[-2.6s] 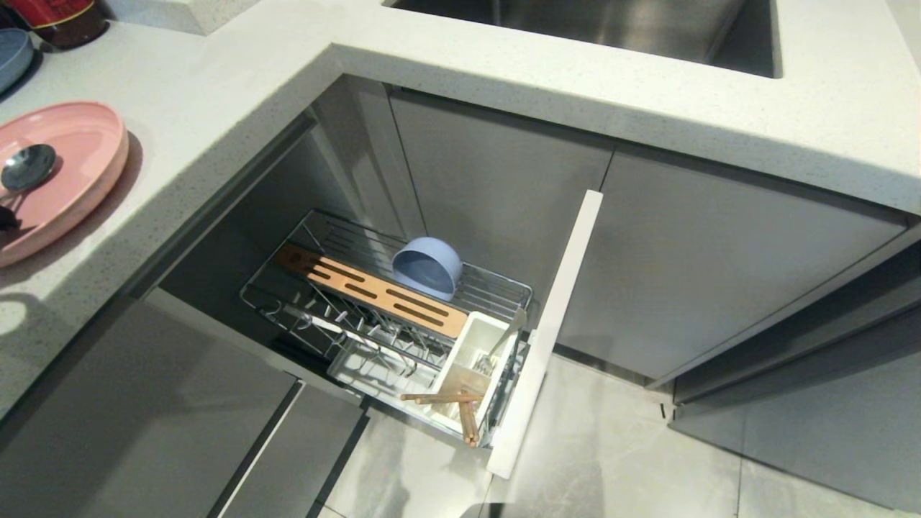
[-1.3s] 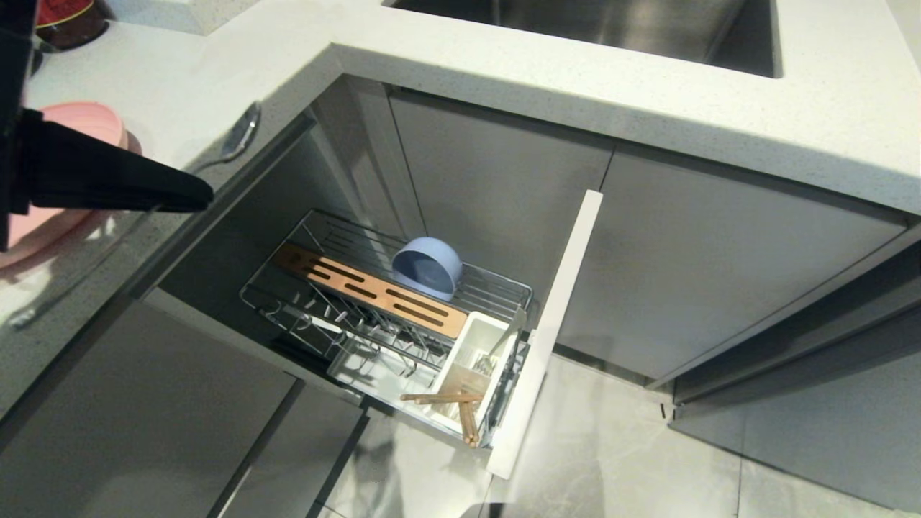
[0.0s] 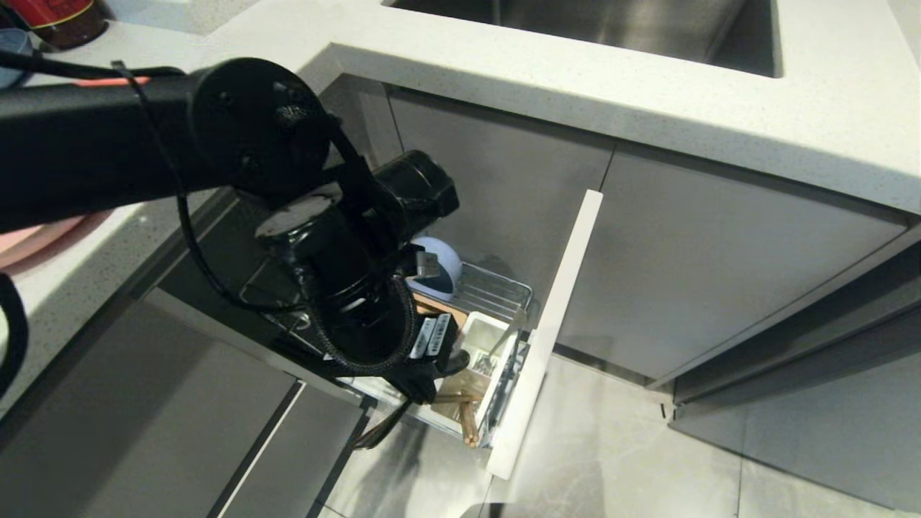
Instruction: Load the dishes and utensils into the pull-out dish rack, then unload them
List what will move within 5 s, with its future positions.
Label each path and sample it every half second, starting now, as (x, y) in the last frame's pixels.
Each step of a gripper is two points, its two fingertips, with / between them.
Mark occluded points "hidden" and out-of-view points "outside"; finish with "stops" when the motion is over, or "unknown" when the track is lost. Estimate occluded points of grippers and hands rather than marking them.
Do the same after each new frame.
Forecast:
metal spoon: (427, 383) (445, 394) (458, 391) (461, 386) (464, 383) (465, 384) (471, 377) stops
robot's left gripper: (424, 403)/(427, 403) (450, 407)/(453, 407) (460, 404)/(462, 404) (464, 395)/(466, 395) (467, 390)/(470, 390) (468, 392)/(470, 392) (450, 391)/(488, 392) (436, 379)/(497, 380) (408, 337)/(483, 333) (354, 278)/(418, 267) (298, 193)/(299, 193)

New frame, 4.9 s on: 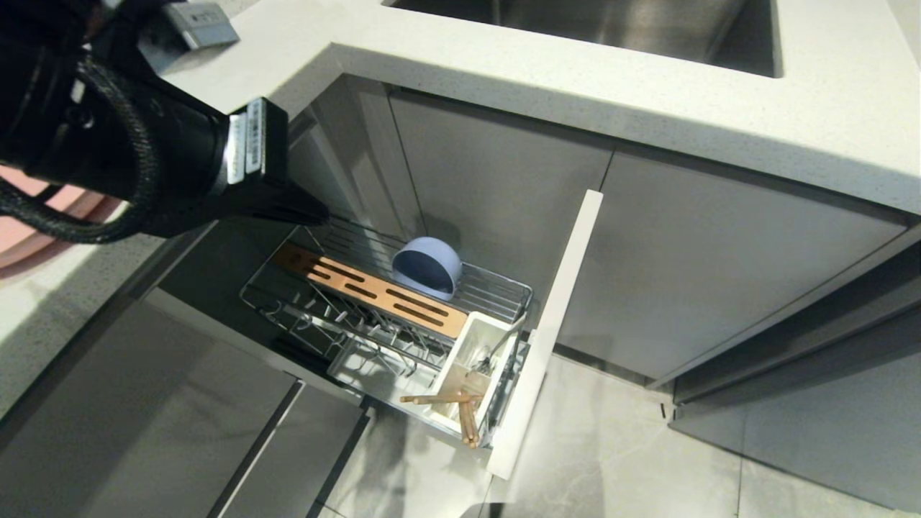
pink plate: (35, 184) (35, 184) (35, 184) (35, 184) (35, 184) (35, 184) (35, 184) (35, 184) (18, 180) (4, 159) (1, 148)
robot's left gripper: (317, 221)/(329, 218) (184, 110)/(186, 109) (57, 71)/(59, 70) (65, 122)/(131, 103) (41, 142)/(148, 116) (42, 152)/(162, 125) (52, 158)/(175, 131) (90, 151)/(143, 139) (105, 141)/(114, 139) (24, 59)/(29, 57) outside

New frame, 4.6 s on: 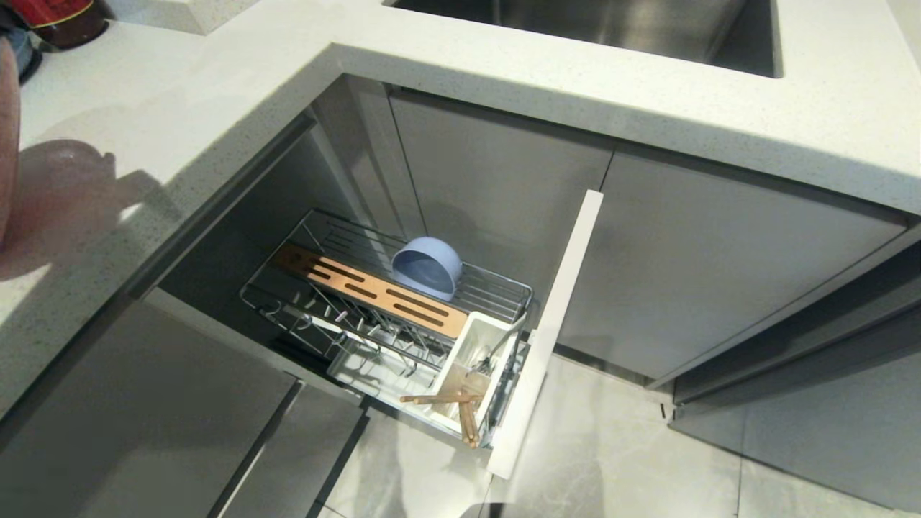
pink plate: (1, 154) (2, 143) (22, 102) (105, 112) (206, 179) (308, 245) (375, 276) (382, 264) (388, 273) (377, 276) (374, 281)
robot's left gripper: outside/(3, 22) outside outside outside (310, 67)/(313, 63) (361, 150)/(364, 147) (380, 184)/(382, 181) (373, 179)/(375, 177) (385, 199)/(386, 196) (366, 200)/(367, 198) (364, 208)/(366, 206)

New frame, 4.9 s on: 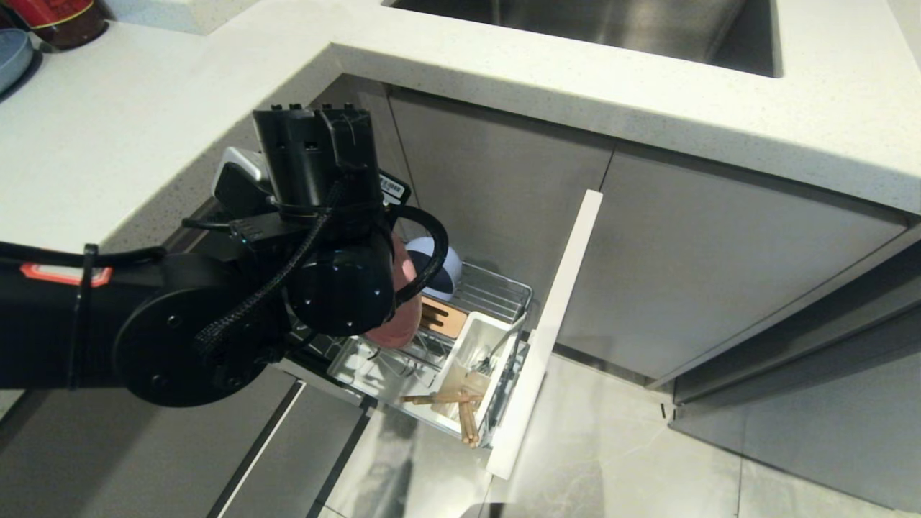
pink plate: (373, 281) (378, 283) (384, 286) (382, 293) (380, 299) (380, 303) (378, 305) (376, 307) stops
robot's left gripper: (364, 205)/(365, 202) (373, 221)/(375, 219) (384, 215)/(386, 213) (382, 231)/(383, 229) (380, 239)/(382, 237) (382, 251)/(384, 249) (383, 262)/(385, 260) (386, 272)/(388, 271) (389, 277)/(391, 276) (375, 295)/(405, 262) (359, 305)/(409, 258)

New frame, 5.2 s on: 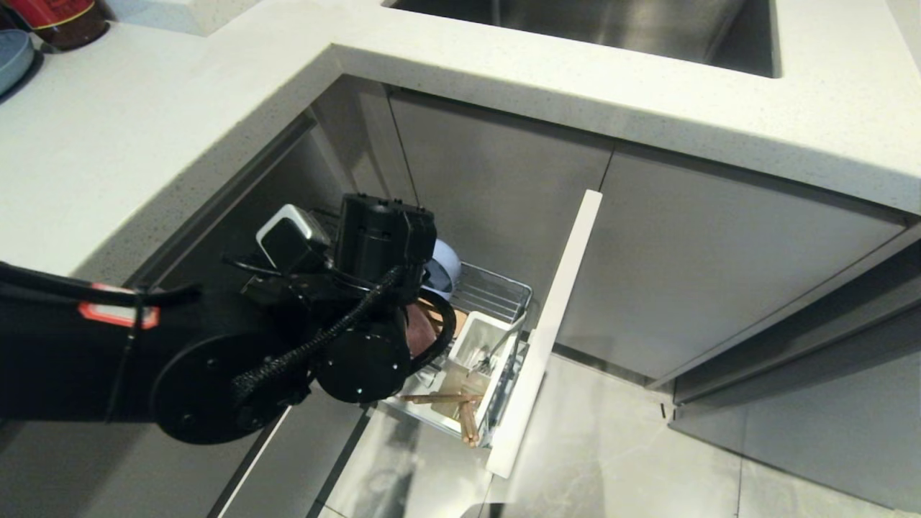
robot's left gripper: (347, 297)/(404, 247) (316, 231)/(342, 204) (147, 96)/(148, 94) outside outside outside outside outside outside outside outside

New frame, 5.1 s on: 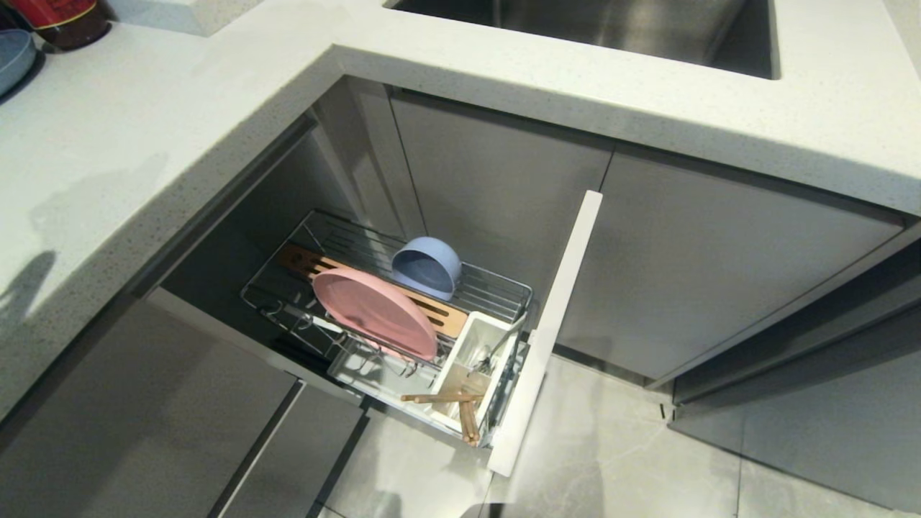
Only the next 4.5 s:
pink plate: (374, 314) (374, 314) (374, 314) (374, 314) (374, 314) (374, 314) (374, 314) (375, 314) (374, 309) (347, 285)
robot's left gripper: outside (140, 111)/(142, 109) (338, 249)/(342, 247) (368, 316)/(420, 295) (363, 322)/(429, 295) (360, 307)/(427, 279) (368, 305)/(425, 282) (396, 298)/(408, 293) (399, 296)/(411, 291) (384, 261)/(391, 258)

